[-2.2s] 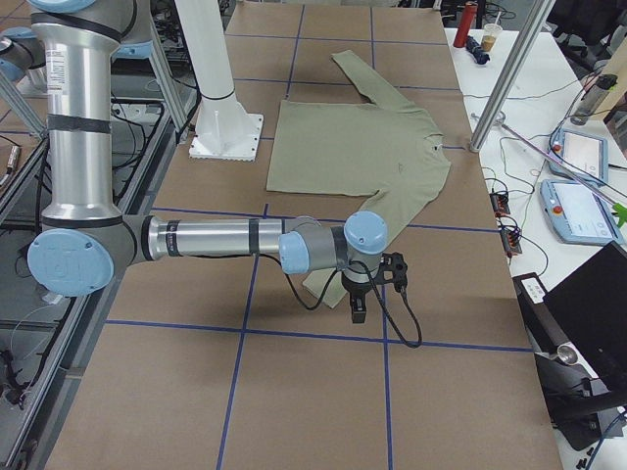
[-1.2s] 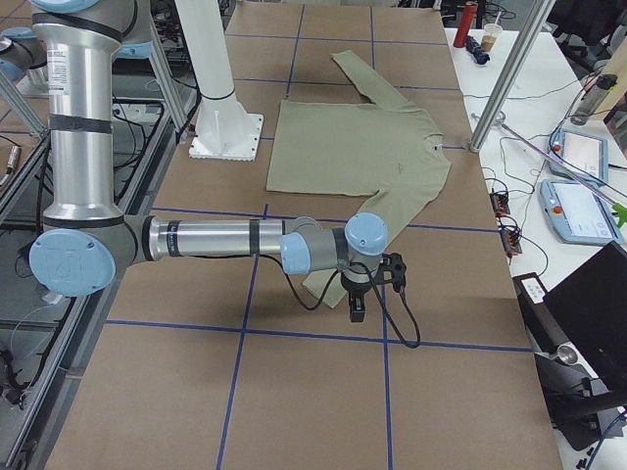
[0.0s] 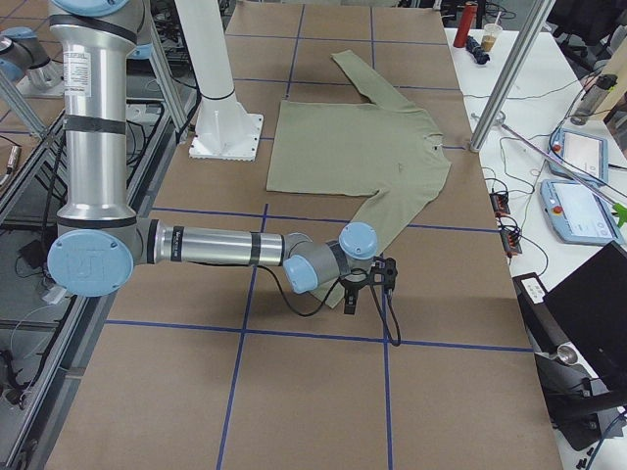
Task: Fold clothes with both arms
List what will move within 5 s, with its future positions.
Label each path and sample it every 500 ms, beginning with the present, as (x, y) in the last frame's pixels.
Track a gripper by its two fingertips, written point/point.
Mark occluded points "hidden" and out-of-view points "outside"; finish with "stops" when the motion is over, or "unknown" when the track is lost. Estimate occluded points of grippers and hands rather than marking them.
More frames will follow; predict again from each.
olive green long-sleeve shirt: (360, 162) (360, 162) (360, 162) (360, 162) (360, 161) (360, 158) (360, 154) (361, 150) (360, 146) stops
robot's right gripper: (352, 279)/(350, 308) (346, 283)/(342, 311) (340, 285)/(336, 312) (337, 288)/(333, 312) (335, 299)/(333, 305) (337, 293)/(337, 293) (360, 222)/(359, 223) (381, 135)/(381, 136) (368, 87)/(367, 88) (364, 80)/(364, 81) (371, 82)/(370, 83)

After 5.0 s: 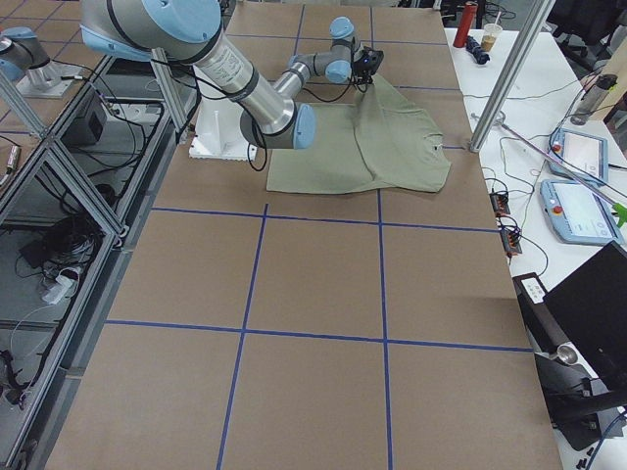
robot's left gripper: outside outside outside outside outside outside (361, 8)/(357, 13) (354, 27)/(350, 32) (350, 38)/(347, 44) (352, 45)/(349, 51) (351, 49)/(349, 53)
robot's right gripper: (371, 82)/(370, 83) (374, 76)/(369, 85) (376, 71)/(367, 90) (374, 77)/(365, 97) (379, 84)/(369, 103) (383, 109)/(373, 129) (404, 139)/(395, 161) (401, 164)/(394, 188) (393, 174)/(386, 198) stops

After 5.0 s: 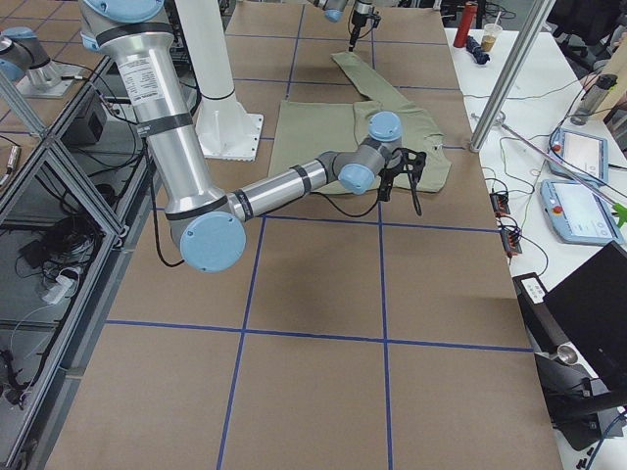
robot's left gripper: (351, 49)/(349, 53) (349, 52)/(348, 55) (349, 53)/(349, 54) (353, 51)/(353, 51) (372, 57)/(372, 57) (384, 94)/(384, 94) (380, 139)/(380, 139) (374, 151)/(374, 151) (365, 140)/(369, 142) (350, 107)/(353, 109) (346, 86)/(348, 89)
robot's right gripper: (394, 174)/(387, 198) (395, 173)/(388, 196) (395, 172)/(389, 196) (395, 176)/(388, 200) (389, 190)/(381, 215) (386, 198)/(377, 223) (384, 204)/(375, 229) (383, 207)/(374, 232) (378, 197)/(369, 222) (357, 179)/(346, 201) (331, 164)/(318, 184)

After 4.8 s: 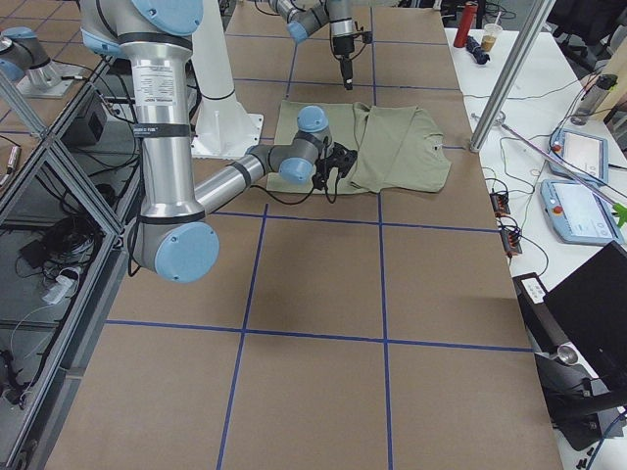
robot's left gripper: (348, 90)/(350, 92) (343, 85)/(344, 88) (342, 85)/(342, 89) (341, 84)/(341, 88) (341, 83)/(341, 87) (329, 79)/(329, 83) (308, 85)/(309, 90) (292, 89)/(295, 97) (288, 93)/(291, 102) (280, 98)/(284, 107) (279, 100)/(282, 107)
robot's right gripper: (340, 168)/(328, 189) (310, 162)/(295, 179) (287, 176)/(271, 190) (278, 182)/(265, 192) (271, 186)/(270, 187) (271, 182)/(270, 182) (273, 178)/(272, 178) (275, 176)/(274, 177) stops

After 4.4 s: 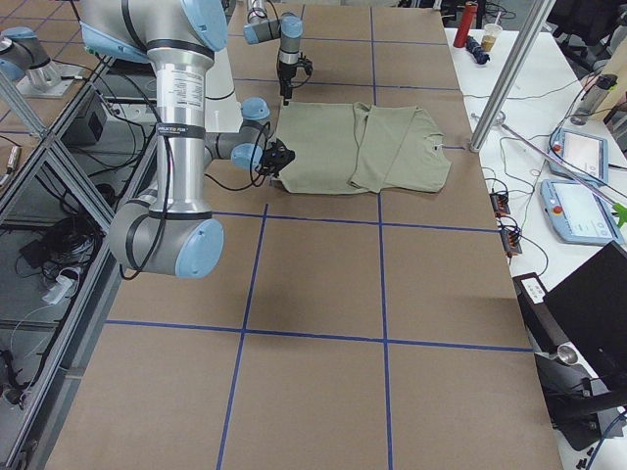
olive green long-sleeve shirt: (360, 148) (360, 148) (360, 148) (360, 148) (356, 145) (352, 142) (355, 141) (365, 144) (374, 146) (381, 146) (387, 146)
robot's left gripper: (282, 97)/(285, 106) (279, 100)/(282, 107) (281, 100)/(284, 107) (282, 101)/(284, 107) (283, 101)/(283, 101) (273, 85)/(273, 85) (275, 72)/(275, 72) (310, 73)/(310, 73) (350, 74)/(350, 74) (370, 87)/(370, 87) (389, 97)/(389, 97)
robot's right gripper: (277, 176)/(277, 176) (277, 176)/(277, 176) (278, 176)/(277, 176) (279, 176)/(278, 176) (279, 174)/(278, 175) (271, 163)/(271, 163) (273, 152)/(273, 152) (305, 156)/(304, 157) (356, 156)/(356, 156) (393, 165)/(393, 166) (411, 174)/(411, 174)

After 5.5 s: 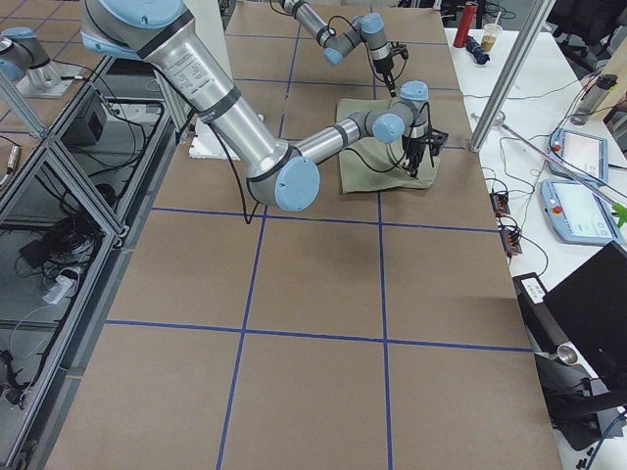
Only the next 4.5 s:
robot's left gripper: (396, 96)/(396, 96) (398, 94)/(398, 94) (398, 94)/(398, 94) (398, 93)/(399, 94) (401, 88)/(403, 91) (401, 87)/(402, 90) (400, 87)/(402, 90) (400, 86)/(402, 89) (397, 84)/(399, 87) (391, 84)/(392, 86)
robot's right gripper: (415, 177)/(414, 178) (417, 179)/(417, 179) (420, 177)/(419, 178) (421, 177)/(420, 178) (419, 164)/(412, 174) (381, 166)/(370, 178) (362, 175)/(349, 187) (359, 182)/(346, 192) (353, 187)/(352, 188) (331, 174)/(331, 175)

